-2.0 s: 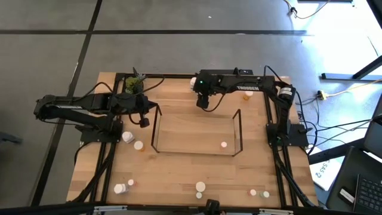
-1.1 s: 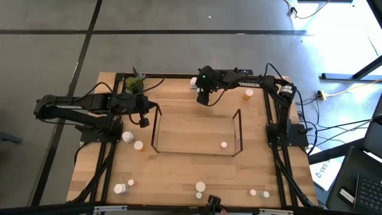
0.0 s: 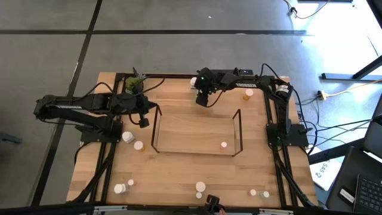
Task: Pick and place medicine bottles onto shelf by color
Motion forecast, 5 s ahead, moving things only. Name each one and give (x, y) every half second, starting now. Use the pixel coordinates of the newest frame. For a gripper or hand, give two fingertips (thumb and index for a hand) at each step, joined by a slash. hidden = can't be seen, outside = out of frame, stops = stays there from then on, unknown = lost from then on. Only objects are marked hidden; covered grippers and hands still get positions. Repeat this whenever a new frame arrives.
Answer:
small green bottle with white cap: (198, 94) (195, 102) stops
robot's left gripper: (158, 105)/(158, 105) (158, 105)/(158, 105) (158, 105)/(158, 105) (167, 95)/(167, 95) (179, 88)/(179, 88) (190, 93)/(190, 93) (190, 100)/(190, 100) stops
robot's right gripper: (197, 95)/(200, 89) (199, 98)/(200, 92) (197, 102)/(197, 95) (200, 103)/(200, 96) (209, 101)/(209, 93) (217, 101)/(217, 93) (221, 103)/(220, 94) (221, 103)/(220, 94) (221, 103)/(220, 94) (221, 99)/(222, 90) (221, 93)/(222, 84)

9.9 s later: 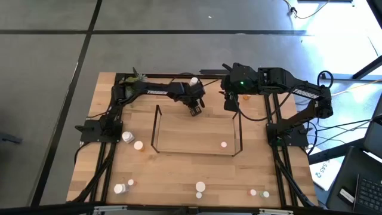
small green bottle with white cap: (197, 102) (196, 98) (194, 94) (189, 95) (184, 96) (181, 99) (178, 102) (178, 102) (179, 102) stops
human hand: outside outside outside outside outside outside (14, 112)/(24, 115) (36, 58)/(43, 57) outside outside outside
robot's left gripper: (194, 101)/(195, 104) (194, 97)/(196, 101) (192, 93)/(194, 97) (189, 92)/(190, 96) (181, 96)/(183, 100) (174, 101)/(176, 105) (174, 102)/(176, 106) stops
robot's right gripper: (219, 92)/(221, 83) (219, 92)/(221, 83) (218, 92)/(220, 83) (216, 93)/(218, 83) (206, 103)/(204, 94) (190, 105)/(187, 95) (183, 105)/(180, 96) stops

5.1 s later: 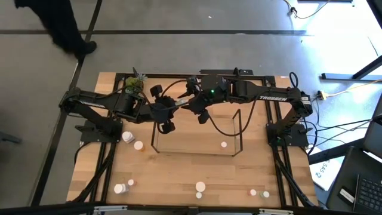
robot's left gripper: (177, 103)/(179, 108) (177, 103)/(179, 108) (177, 103)/(179, 108) (178, 101)/(179, 108) (174, 98)/(175, 106) (165, 99)/(167, 106) (162, 105)/(163, 112) (160, 117)/(162, 124) (163, 128)/(164, 135) (164, 132)/(165, 139) (164, 139)/(165, 146)
robot's right gripper: (181, 106)/(178, 97) (180, 107)/(178, 100) (180, 107)/(178, 101) (180, 106)/(178, 101) (182, 103)/(181, 98) (191, 106)/(190, 101) (207, 115)/(207, 110) (205, 132)/(206, 126) (205, 140)/(206, 135) (204, 143)/(205, 138) (206, 147)/(207, 143)

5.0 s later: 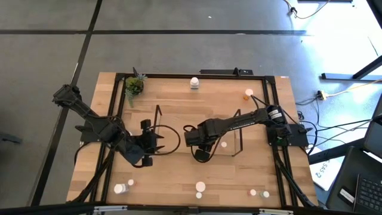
robot's left gripper: (164, 139)/(165, 146) (164, 139)/(165, 147) (164, 139)/(165, 146) (164, 139)/(165, 146) (164, 139)/(165, 146) (164, 139)/(165, 146) (164, 139)/(164, 146) (163, 140)/(163, 147) (161, 138)/(161, 146) (149, 139)/(151, 146) (138, 154)/(139, 161)
robot's right gripper: (206, 147)/(207, 143) (206, 148)/(207, 144) (205, 148)/(206, 142) (204, 147)/(205, 142) (204, 148)/(205, 141) (204, 148)/(206, 141) (204, 145)/(206, 138) (204, 138)/(206, 131) (206, 132)/(208, 124) (208, 134)/(209, 126) (208, 145)/(208, 137)

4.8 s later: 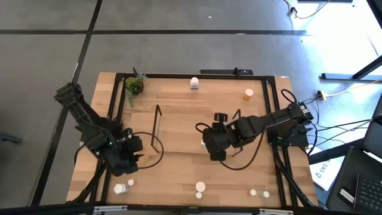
robot's left gripper: (142, 149)/(143, 156) (134, 167)/(133, 174) (130, 176)/(129, 184) (129, 180)/(128, 187) (129, 180)/(129, 187) (130, 179)/(129, 187) (130, 174)/(131, 181) (132, 155)/(133, 161) (132, 143)/(133, 150) (134, 141)/(134, 147) (135, 138)/(135, 144)
robot's right gripper: (209, 141)/(210, 132) (205, 148)/(205, 139) (202, 152)/(202, 143) (200, 152)/(200, 144) (201, 157)/(201, 148) (201, 157)/(201, 148) (201, 157)/(200, 148) (201, 157)/(200, 148) (200, 156)/(200, 147) (197, 139)/(198, 130) (197, 138)/(198, 130)

